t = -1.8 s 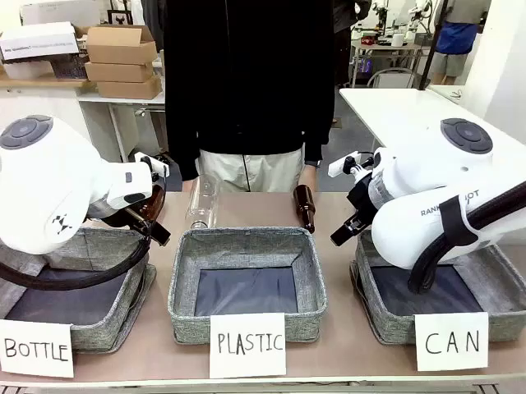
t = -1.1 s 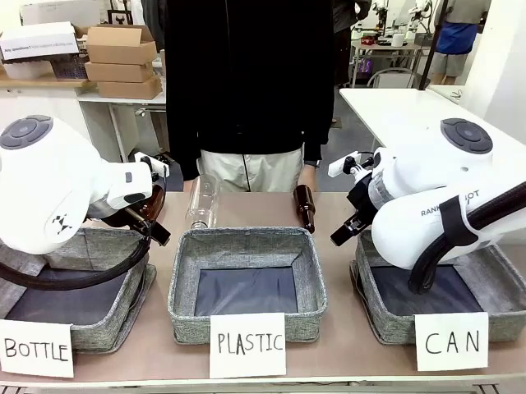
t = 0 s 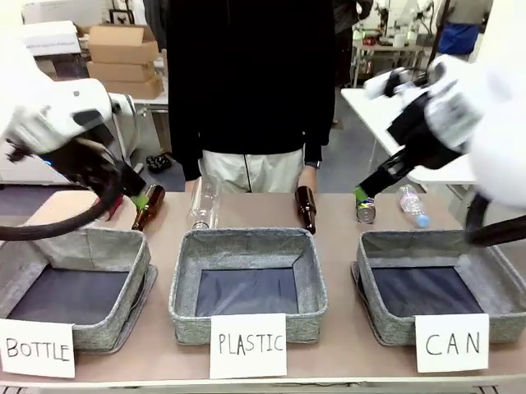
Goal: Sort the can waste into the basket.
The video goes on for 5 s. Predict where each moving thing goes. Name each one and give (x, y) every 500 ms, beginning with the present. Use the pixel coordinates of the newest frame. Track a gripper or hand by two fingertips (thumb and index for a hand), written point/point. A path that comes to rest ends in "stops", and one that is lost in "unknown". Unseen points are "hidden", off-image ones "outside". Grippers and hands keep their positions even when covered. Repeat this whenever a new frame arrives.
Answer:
brown glass bottle: (147, 206) (147, 206) (147, 206) (147, 206) (166, 159) (199, 81) (231, 3) (181, 94) (132, 184) (82, 274) (77, 294)
hand on the left: (197, 199)/(192, 209) (197, 199)/(191, 209) (196, 199)/(191, 208) (200, 177)/(195, 184) (207, 125)/(206, 132) (213, 64)/(220, 70) (219, 2)/(234, 9) (179, 68)/(180, 76) (140, 134)/(125, 143) (101, 200)/(71, 210) (178, 184)/(167, 194)
robot's left gripper: (141, 206)/(105, 196) (132, 190)/(97, 185) (94, 134)/(92, 157) outside/(30, 127) outside/(36, 129) stops
robot's right gripper: (386, 173)/(356, 194) (419, 163)/(385, 184) (460, 128)/(452, 105) (496, 104)/(521, 44) (498, 114)/(520, 55) (500, 117)/(519, 60) (423, 153)/(392, 130) (417, 161)/(383, 145) (417, 161)/(383, 145) (418, 176)/(382, 167) (416, 183)/(380, 178)

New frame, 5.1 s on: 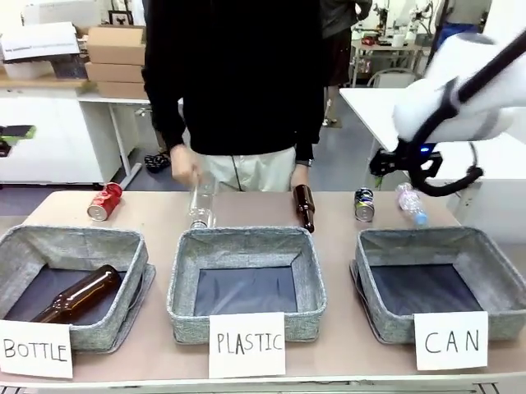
brown glass bottle: (305, 207) (305, 207) (305, 207) (305, 207) (305, 207) (272, 137) (241, 17) (230, 23) (173, 62) (38, 256) (41, 283)
slim black drink can: (364, 205) (364, 205) (364, 205) (364, 205) (366, 205) (370, 197) (392, 176) (432, 195) (453, 241) (456, 267) (417, 278)
hand on the left: (200, 176)/(193, 186) (186, 199)/(180, 208) (188, 199)/(181, 208) (189, 199)/(183, 208) (193, 198)/(186, 207) (194, 198)/(188, 207) (201, 163)/(198, 176) (222, 24)/(227, 47) (183, 63)/(163, 58) (40, 263)/(10, 259) (47, 256)/(15, 261)
hand on the right: (292, 188)/(298, 196) (286, 190)/(293, 195) (285, 190)/(292, 196) (285, 190)/(291, 197) (285, 196)/(307, 200) (268, 133)/(276, 146) (251, 13)/(240, 32) (251, 47)/(244, 66) (267, 157)/(269, 167) (293, 190)/(300, 192) (291, 190)/(298, 192)
robot's right gripper: (411, 189)/(376, 186) (380, 211)/(349, 209) (381, 218)/(350, 217) (369, 219)/(363, 218) (375, 218)/(359, 217) (377, 216)/(362, 215) (398, 183)/(381, 183) (449, 209)/(431, 211) (470, 255)/(452, 258) (478, 255)/(454, 260) (482, 244)/(445, 248)

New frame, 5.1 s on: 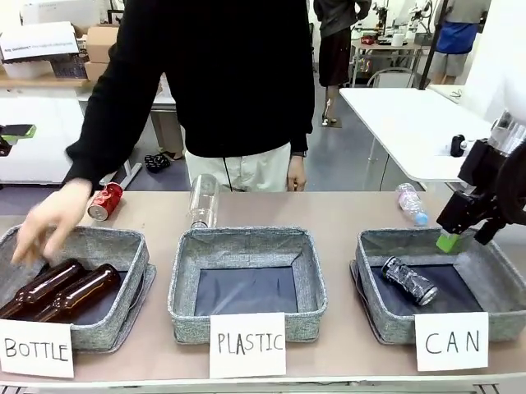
large clear plastic bottle: (203, 203) (203, 203) (203, 203) (203, 203) (203, 203) (203, 203) (211, 174) (244, 54) (245, 31) (231, 227) (240, 279)
hand on the left: (48, 254)/(16, 262) (97, 236)/(73, 244) (145, 218)/(130, 225) (186, 200)/(178, 208) (198, 188)/(188, 195) (210, 181)/(194, 188) (222, 167)/(199, 179) (224, 56)/(253, 67) (226, 29)/(257, 43) (248, 202)/(213, 219) (252, 230)/(206, 250)
hand on the right: (290, 190)/(298, 192) (287, 191)/(295, 195) (285, 193)/(292, 198) (283, 194)/(290, 200) (283, 193)/(290, 199) (284, 192)/(290, 198) (287, 192)/(292, 197) (290, 193)/(295, 200) (291, 194)/(298, 200) (296, 190)/(302, 194) (296, 190)/(303, 193)
robot's left gripper: outside/(34, 129) outside/(34, 129) outside/(34, 129) outside/(34, 129) outside/(34, 129) outside/(38, 130) (88, 111)/(71, 127) (89, 110)/(73, 126) (100, 146)/(73, 155) (122, 173)/(93, 180) (120, 196)/(91, 202)
robot's right gripper: (480, 244)/(443, 248) (458, 213)/(436, 193) (456, 189)/(453, 150) (456, 195)/(448, 159) stops

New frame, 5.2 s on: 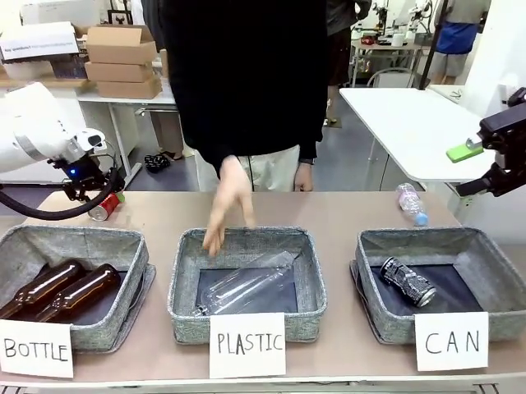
small water bottle with blue cap: (412, 204) (412, 204) (412, 204) (412, 204) (412, 204) (412, 204) (412, 204) (407, 204) hidden hidden (248, 54)
red soda can: (105, 202) (107, 201) (109, 201) (79, 166) (55, 126) (129, 146) (202, 166) (384, 233) (424, 247) (433, 249) (444, 252)
hand on the left: (251, 227)/(206, 248) (220, 211)/(195, 225) (193, 198)/(185, 207) (189, 201)/(182, 210) (189, 202)/(182, 211) (193, 201)/(185, 210) (196, 200)/(189, 209) (201, 201)/(193, 210) stops
hand on the right: (296, 190)/(302, 193) (287, 190)/(294, 194) (279, 190)/(287, 195) (281, 191)/(288, 196) (292, 192)/(300, 196) (336, 185)/(351, 184) (381, 178)/(402, 172) (394, 196)/(416, 192) outside outside (257, 48)/(253, 48)
robot's left gripper: (123, 203)/(95, 208) (120, 207)/(102, 209) (118, 208)/(107, 209) (107, 163)/(93, 169) (27, 145)/(22, 157) (0, 177)/outside (169, 179)/(168, 186) (412, 254)/(401, 248) (430, 266)/(418, 257) (442, 272)/(434, 258) (449, 272)/(432, 246)
robot's right gripper: (457, 194)/(449, 158) (457, 194)/(449, 158) (457, 194)/(449, 158) (458, 194)/(449, 158) (458, 194)/(450, 158) (458, 194)/(449, 158) outside outside stops

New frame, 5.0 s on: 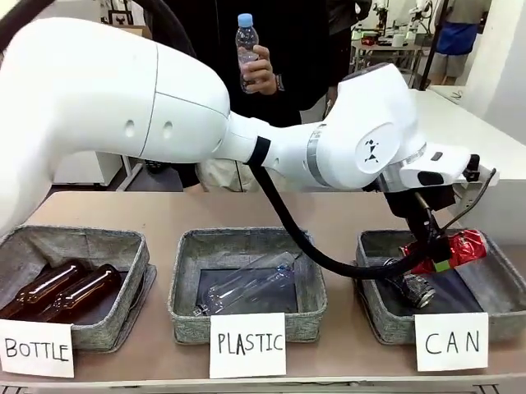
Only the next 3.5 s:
small water bottle with blue cap: (248, 54) (248, 53) (249, 52) (247, 52) (246, 55) (214, 201) (210, 251) (215, 267)
red soda can: (444, 252) (423, 307) (417, 300) stops
slim black drink can: (408, 282) (410, 276) (412, 272) stops
hand on the left: (203, 201)/(195, 210) (203, 201)/(195, 210) (204, 201)/(196, 210) (203, 202)/(195, 211) (203, 201)/(195, 210) (196, 197)/(189, 206) (193, 198)/(186, 207) (191, 200)/(184, 209)
hand on the right: (257, 48)/(253, 48) (257, 46)/(253, 47) (258, 45)/(254, 45) (256, 45)/(252, 46) (256, 46)/(251, 47) (212, 190)/(223, 211) (232, 207)/(243, 226) (270, 183)/(276, 194)
robot's left gripper: (449, 272)/(432, 246) (448, 274)/(430, 249) (433, 255)/(411, 232) (292, 169)/(272, 179) (109, 151)/(123, 186) (73, 153)/(96, 194) (82, 151)/(103, 192) (81, 151)/(102, 192)

